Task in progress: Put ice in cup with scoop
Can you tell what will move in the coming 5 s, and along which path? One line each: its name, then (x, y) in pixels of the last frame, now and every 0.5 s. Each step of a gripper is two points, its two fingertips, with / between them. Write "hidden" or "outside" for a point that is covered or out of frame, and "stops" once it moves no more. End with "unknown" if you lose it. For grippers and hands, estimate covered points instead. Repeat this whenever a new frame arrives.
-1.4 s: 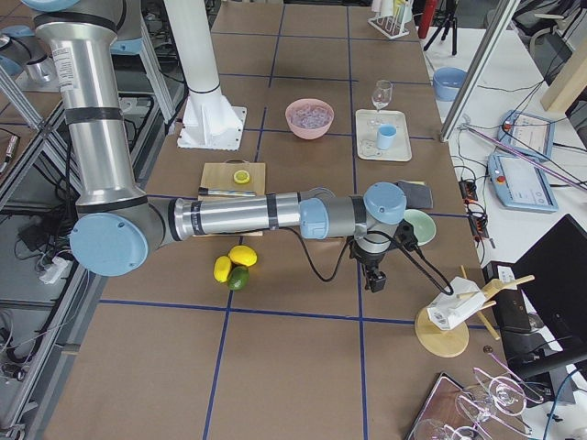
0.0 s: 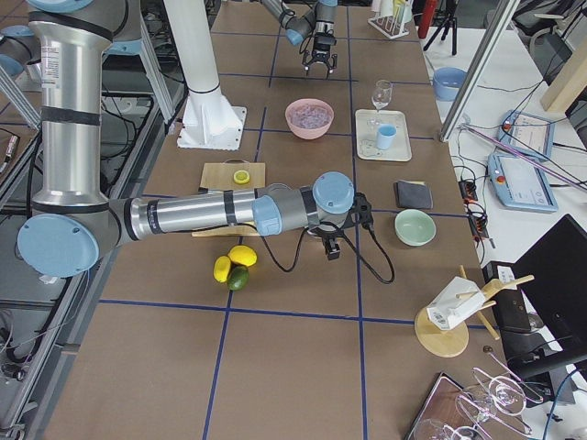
metal scoop: (318, 225) (318, 225) (318, 225) (318, 225) (318, 225) (318, 225) (318, 225) (319, 210) (320, 186) (322, 159) (325, 121)
robot's left gripper: (326, 79)/(308, 77) (318, 97)/(299, 95) (318, 102)/(299, 100) (318, 102)/(300, 100) (319, 101)/(300, 100) (320, 101)/(301, 100) (320, 100)/(301, 99) (321, 99)/(302, 98) (323, 98)/(304, 97) (326, 95)/(307, 95) (328, 94)/(308, 94)
robot's right gripper: (320, 222)/(329, 251) (317, 214)/(323, 242) (304, 208)/(307, 234) (290, 202)/(289, 225) (290, 206)/(288, 228) (291, 212)/(290, 233) (289, 219)/(288, 234) (286, 221)/(286, 226) (290, 190)/(291, 195) (297, 162)/(300, 166) (304, 132)/(308, 135)

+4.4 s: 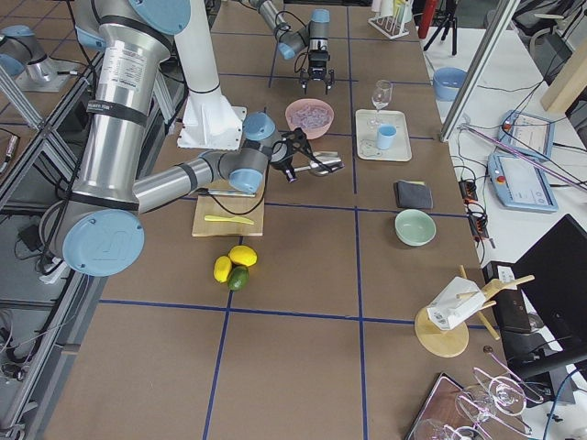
metal scoop: (321, 164) (325, 125) (320, 114) (313, 108) (307, 111) (301, 114) (300, 115) stops
robot's right gripper: (296, 166)/(298, 171) (305, 136)/(308, 139) (300, 116)/(304, 119) (294, 110)/(298, 112) (291, 108)/(295, 109) (286, 109)/(291, 111) (288, 109)/(292, 110) (287, 111)/(292, 113) (286, 117)/(290, 118) (284, 125)/(288, 127) (284, 131)/(288, 133)

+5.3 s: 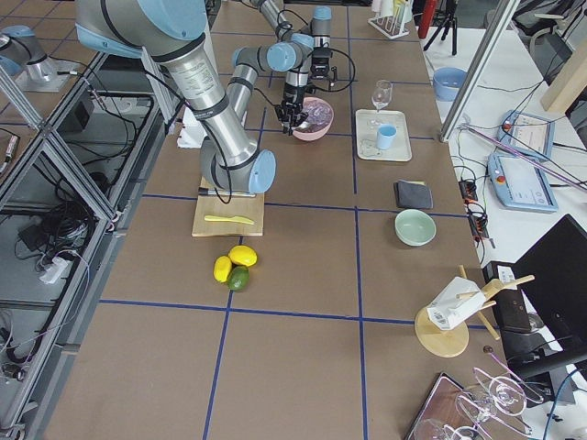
metal scoop: (303, 120) (304, 120) (306, 120) (308, 120) (313, 119) (316, 117) (318, 115) (319, 114) (319, 112) (318, 109) (317, 106)
robot's right gripper: (285, 134)/(289, 135) (287, 134)/(292, 135) (288, 136)/(293, 138) (291, 134)/(295, 135) (293, 131)/(297, 133) (294, 128)/(297, 131) stops

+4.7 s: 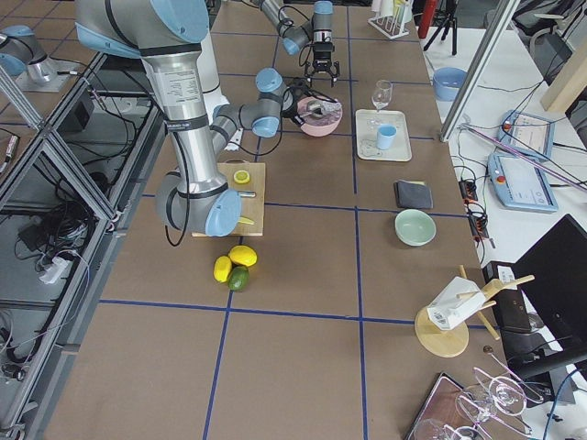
metal scoop: (317, 108) (317, 105) (323, 104) (341, 108) (359, 112) (366, 120) (367, 121) (365, 119) (363, 116) (361, 125) (359, 150)
robot's right gripper: (296, 123)/(299, 126) (296, 123)/(299, 126) (298, 117)/(301, 120) (315, 123)/(318, 126) (333, 122)/(335, 126) (338, 128)/(340, 131) (341, 123)/(343, 126) (341, 119)/(343, 122) (340, 115)/(343, 118) (338, 117)/(341, 120) (333, 138)/(335, 142)

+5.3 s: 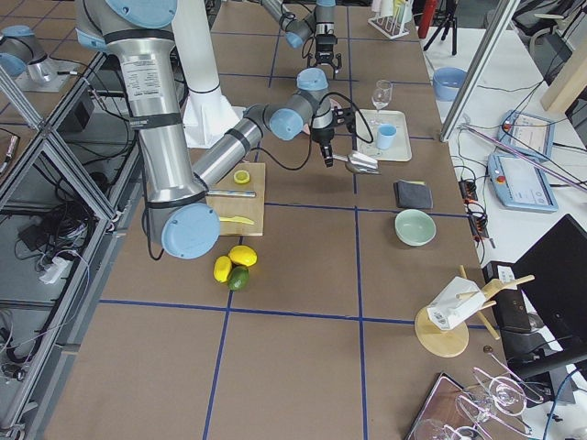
metal scoop: (359, 163) (346, 187) (333, 212) (326, 224) (325, 225) (325, 225) (325, 225) (325, 225) hidden hidden hidden
robot's left gripper: (332, 81)/(314, 81) (331, 75)/(312, 74) (328, 76)/(309, 74) (327, 77)/(308, 74) (329, 76)/(311, 73) (342, 59)/(325, 60) (348, 35)/(335, 40) (349, 0)/(342, 9) outside outside outside/(328, 1)
robot's right gripper: (329, 159)/(330, 163) (312, 191)/(312, 196) (298, 215)/(297, 219) (295, 224)/(294, 229) (295, 219)/(293, 233) (297, 211)/(295, 233) (313, 232)/(315, 258) (333, 253)/(344, 280) (338, 268)/(349, 298) stops

